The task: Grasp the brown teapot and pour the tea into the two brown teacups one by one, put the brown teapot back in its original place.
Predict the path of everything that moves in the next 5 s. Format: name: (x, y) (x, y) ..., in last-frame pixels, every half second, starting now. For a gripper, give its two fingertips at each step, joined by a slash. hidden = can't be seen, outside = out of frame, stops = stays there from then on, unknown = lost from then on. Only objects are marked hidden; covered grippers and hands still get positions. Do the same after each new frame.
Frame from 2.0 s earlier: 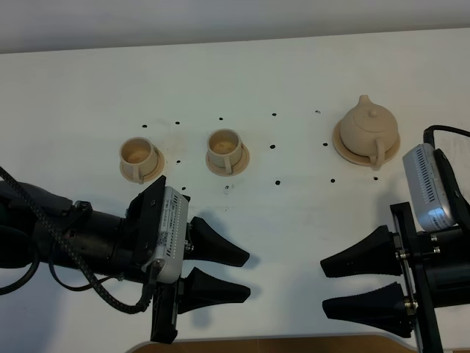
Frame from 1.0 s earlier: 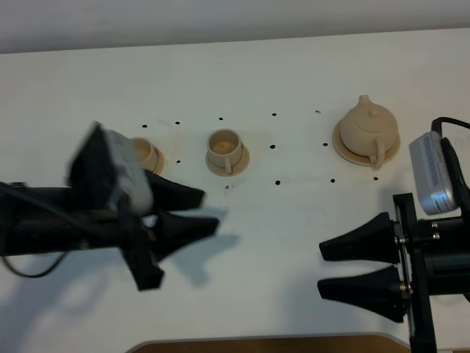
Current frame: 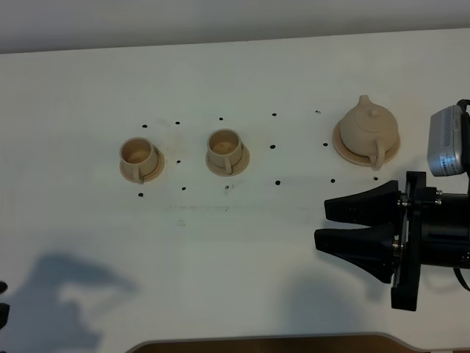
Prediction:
right gripper: (325, 210)/(316, 239) (325, 209)/(316, 238) (326, 196)/(316, 222) (327, 156)/(319, 169) (330, 126)/(328, 129) (339, 130)/(359, 131) (348, 136)/(380, 135) (358, 144)/(389, 141) (362, 149)/(392, 145) (364, 152)/(393, 149) (367, 153)/(396, 150)

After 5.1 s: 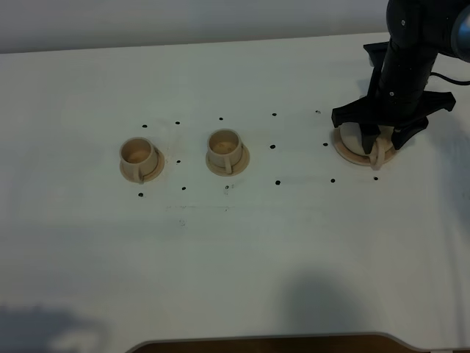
brown teapot: (369, 130) (368, 130) (368, 130) (368, 130) (366, 128) (351, 118) (315, 100) (278, 106) (266, 130) hidden hidden
right gripper: (367, 154)/(397, 150) (371, 154)/(394, 151) (374, 154)/(390, 152) (376, 155)/(388, 152) (377, 152)/(388, 150) (365, 141)/(376, 138) (335, 124)/(344, 119) (305, 125)/(311, 120) (294, 141)/(299, 135) (291, 138)/(294, 131) (288, 131)/(290, 125)

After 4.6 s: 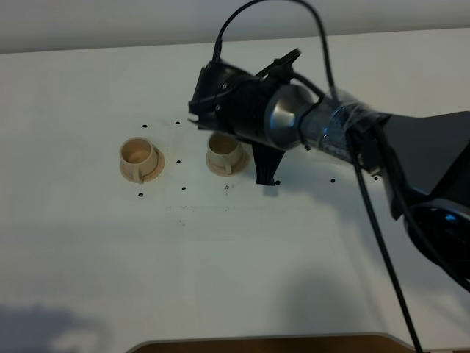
brown teapot: hidden hidden hidden hidden (257, 113) (257, 112) (256, 110) (256, 108) (253, 106) (249, 105) (246, 103)
right gripper: (290, 135)/(292, 128) (287, 130)/(289, 123) (287, 123)/(286, 116) (286, 118)/(285, 111) (288, 111)/(285, 103) (288, 103)/(285, 95) (289, 98)/(285, 90) (290, 94)/(286, 84) (287, 91)/(282, 81) (283, 88)/(277, 78) (279, 85)/(273, 76)

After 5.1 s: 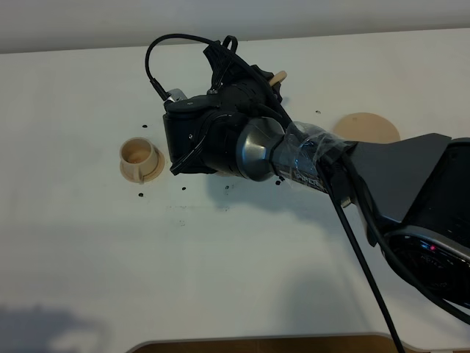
brown teapot: (245, 103) (245, 105) (241, 107) (227, 103) (213, 99) (197, 140) (197, 178) (166, 145) hidden hidden (172, 120)
right gripper: (278, 85)/(272, 75) (278, 90)/(272, 80) (274, 94)/(270, 85) (258, 98)/(257, 90) (242, 101)/(245, 95) (226, 154)/(230, 148) (224, 197)/(230, 191) (195, 157)/(199, 150) (194, 129)/(195, 122) (201, 122)/(200, 114) (205, 115)/(203, 106)

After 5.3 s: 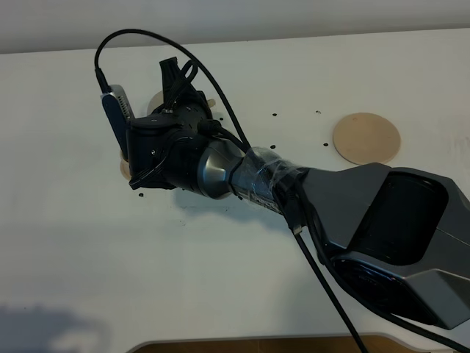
brown teapot: (173, 116) (169, 114) (166, 112) (163, 109) (161, 105) (159, 101) (156, 99) (153, 97) (150, 95) (147, 90) (146, 90)
right gripper: (206, 110)/(203, 100) (202, 106)/(197, 97) (197, 102)/(191, 93) (193, 97)/(185, 89) (188, 91)/(179, 83) (184, 84)/(175, 77) (182, 79)/(172, 73) (178, 76)/(167, 70) (173, 72)/(162, 67) (168, 66)/(157, 62) (167, 65)/(156, 60)

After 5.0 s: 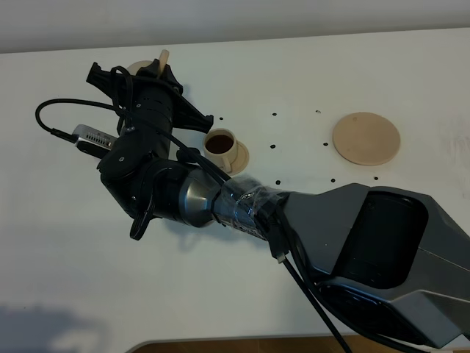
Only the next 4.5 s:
brown teapot: (146, 90) (147, 90) (157, 97) (169, 101) hidden hidden (150, 205) (209, 127) (309, 116) (358, 124)
right gripper: (167, 65)/(156, 60) (169, 66)/(158, 61) (185, 80)/(176, 72) (201, 95)/(195, 86) (190, 136)/(191, 128) (183, 185)/(186, 178) (176, 227)/(182, 220) (231, 149)/(239, 145) (324, 140)/(334, 136) (371, 149)/(382, 145)

